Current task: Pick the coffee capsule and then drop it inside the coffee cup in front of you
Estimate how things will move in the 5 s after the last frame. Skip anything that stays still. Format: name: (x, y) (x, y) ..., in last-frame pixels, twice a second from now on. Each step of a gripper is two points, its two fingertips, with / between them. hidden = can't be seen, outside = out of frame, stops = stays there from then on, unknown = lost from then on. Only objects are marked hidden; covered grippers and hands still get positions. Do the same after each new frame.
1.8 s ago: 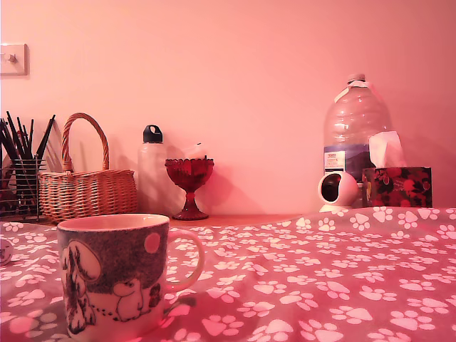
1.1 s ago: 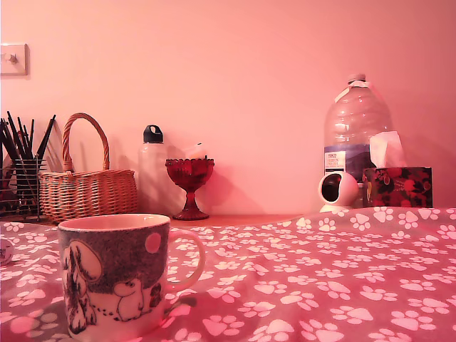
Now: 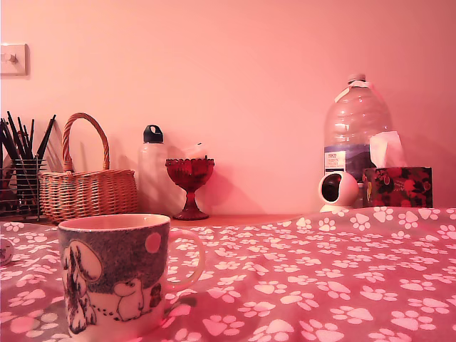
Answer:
coffee capsule: (1, 252) (1, 252) (1, 252) (1, 252) (1, 252) (1, 252) (1, 252) (1, 251) (3, 246) (9, 213) (10, 176)
gripper: outside outside outside outside outside/(5, 253) outside/(9, 257) outside/(10, 252) outside outside/(4, 248) outside/(14, 206) outside/(14, 162)

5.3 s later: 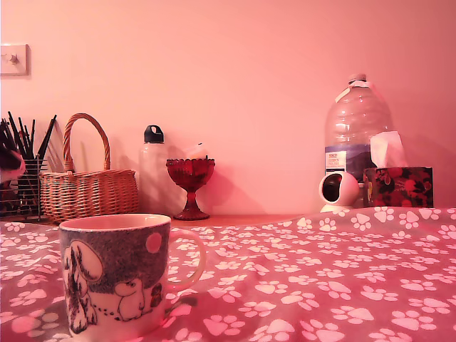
coffee capsule: (9, 165) (23, 182) (60, 163) (81, 152) (86, 144) (92, 144) (99, 160) (106, 181) (111, 197) (114, 199) hidden
gripper: outside/(14, 166) (19, 190)/(39, 181) (64, 164)/(82, 156) (80, 150)/(98, 141) (81, 150)/(98, 140) (89, 154)/(105, 141) (87, 187)/(104, 176) (106, 176)/(125, 168) (105, 210)/(126, 206) (109, 209)/(130, 204) (112, 206)/(138, 199)

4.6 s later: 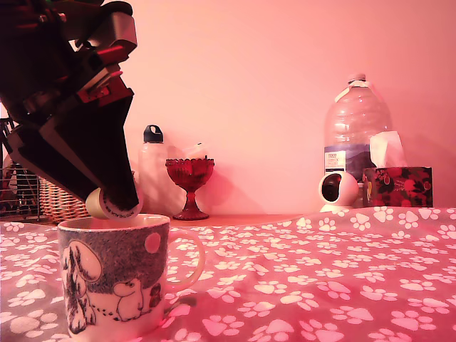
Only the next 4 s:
gripper: (109, 209)/(130, 204) (110, 206)/(142, 198) (108, 203)/(141, 195) (132, 121)/(139, 119) (78, 150)/(78, 150) (9, 179)/(9, 179) outside outside unknown

